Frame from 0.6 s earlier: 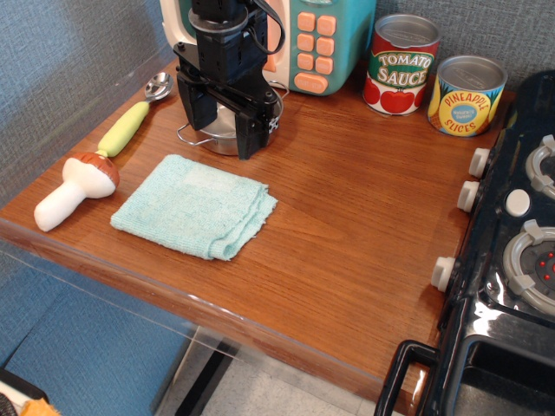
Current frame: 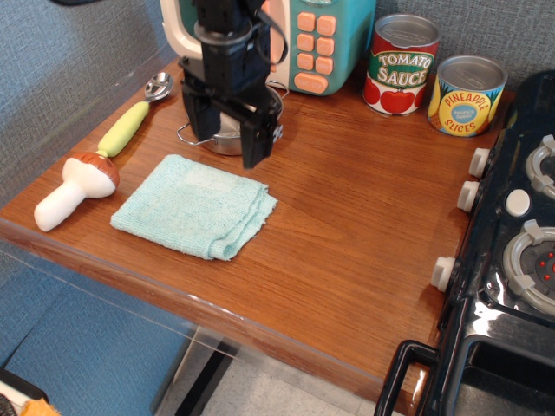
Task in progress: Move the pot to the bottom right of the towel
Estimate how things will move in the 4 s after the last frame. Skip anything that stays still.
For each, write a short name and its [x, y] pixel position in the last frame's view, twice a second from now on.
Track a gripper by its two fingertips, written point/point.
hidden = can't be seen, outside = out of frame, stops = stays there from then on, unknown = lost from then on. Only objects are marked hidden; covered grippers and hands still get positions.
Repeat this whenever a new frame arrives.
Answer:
silver metal pot: [235, 118] [235, 118] [235, 118] [235, 118] [235, 118] [235, 118] [281, 122] [307, 220] [292, 250]
black robot gripper: [206, 138]/[253, 165] [221, 127]/[268, 151] [235, 117]/[282, 138] [241, 132]/[284, 151] [251, 140]/[275, 154] [265, 142]/[274, 147] [312, 146]/[323, 153] [334, 258]/[345, 268] [310, 275]/[330, 293]

